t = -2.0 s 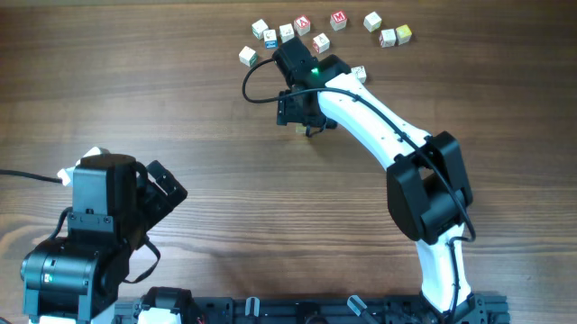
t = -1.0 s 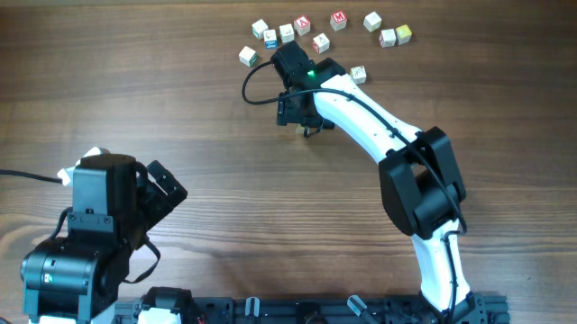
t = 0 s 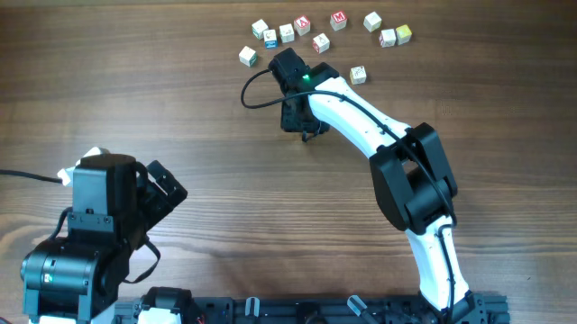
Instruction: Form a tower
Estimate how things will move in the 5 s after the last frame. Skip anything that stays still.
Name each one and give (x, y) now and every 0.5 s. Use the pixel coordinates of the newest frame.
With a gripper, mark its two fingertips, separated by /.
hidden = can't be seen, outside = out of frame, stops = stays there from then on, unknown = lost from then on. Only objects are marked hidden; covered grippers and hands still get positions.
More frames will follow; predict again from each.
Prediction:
robot's right gripper: (295, 125)/(311, 126) (279, 91)/(322, 72) outside (300, 127)/(304, 90) (304, 133)/(305, 97) (302, 136)/(304, 101) (302, 134)/(305, 100) (303, 132)/(306, 107) (303, 130)/(305, 109) (303, 133)/(306, 106) (268, 50)/(309, 29)

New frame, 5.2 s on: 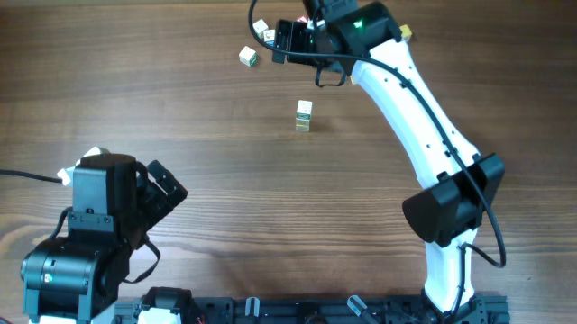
robot's right gripper: (279, 51)/(325, 59) (287, 103)/(325, 116) (287, 119)/(316, 125) (294, 122)/(313, 125) (298, 123)/(310, 124) (294, 123)/(314, 123) (294, 124)/(316, 123) (291, 116)/(320, 114) (295, 121)/(319, 121) (296, 124)/(310, 124) (297, 117)/(311, 117)

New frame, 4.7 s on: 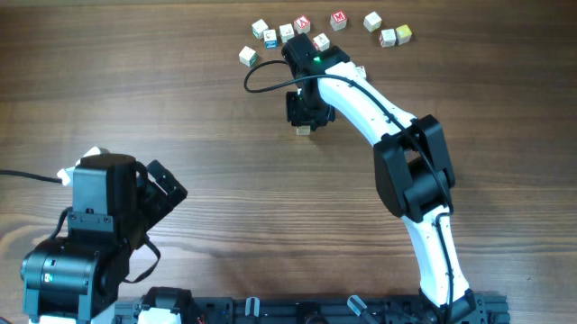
robot's right gripper: (298, 124)/(309, 123) (295, 116)/(317, 116) (284, 125)/(315, 123) (295, 128)/(312, 126) (298, 127)/(311, 126) (297, 119)/(316, 117) stops

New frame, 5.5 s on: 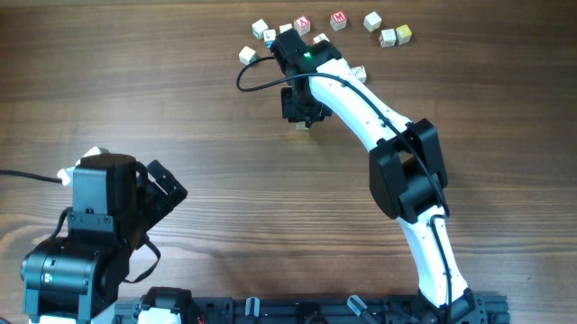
robot's right gripper: (298, 118)/(309, 118) (298, 118)/(309, 118) (288, 118)/(319, 118) (284, 118)/(323, 118) (292, 93)/(337, 93) (296, 108)/(329, 107) (294, 109)/(315, 108) (297, 110)/(311, 109) (298, 110)/(310, 108) (286, 111)/(321, 107) (289, 125)/(313, 122)

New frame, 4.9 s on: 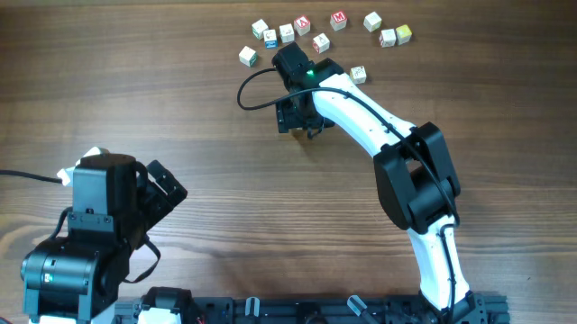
robot's right gripper: (287, 125)/(316, 121) (292, 124)/(310, 122) (293, 125)/(310, 123) (293, 125)/(312, 124) (291, 126)/(310, 126) (282, 127)/(319, 127) (285, 129)/(319, 129) (281, 124)/(314, 123) (278, 124)/(310, 124) (277, 124)/(309, 125) (298, 108)/(343, 108)

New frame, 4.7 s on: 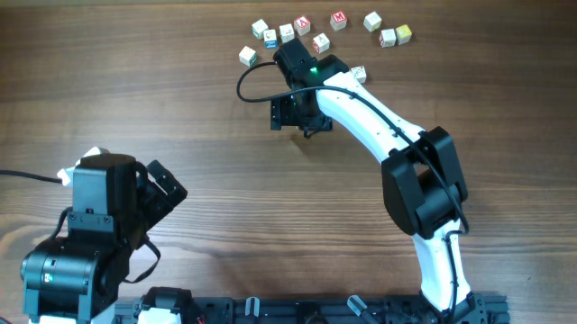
robot's left gripper: (126, 211)/(169, 175) (126, 211)/(169, 175) (126, 211)/(169, 175) (126, 211)/(169, 175) (126, 210)/(169, 175) (126, 211)/(169, 175) (126, 211)/(169, 175) (126, 211)/(169, 176) (140, 201)/(182, 183) (141, 176)/(187, 167) (145, 176)/(191, 168)
robot's right gripper: (277, 125)/(313, 125) (312, 95)/(363, 96) (337, 81)/(387, 87) (401, 93)/(458, 107) (506, 107)/outside (448, 155)/(506, 152) (419, 164)/(466, 164) stops

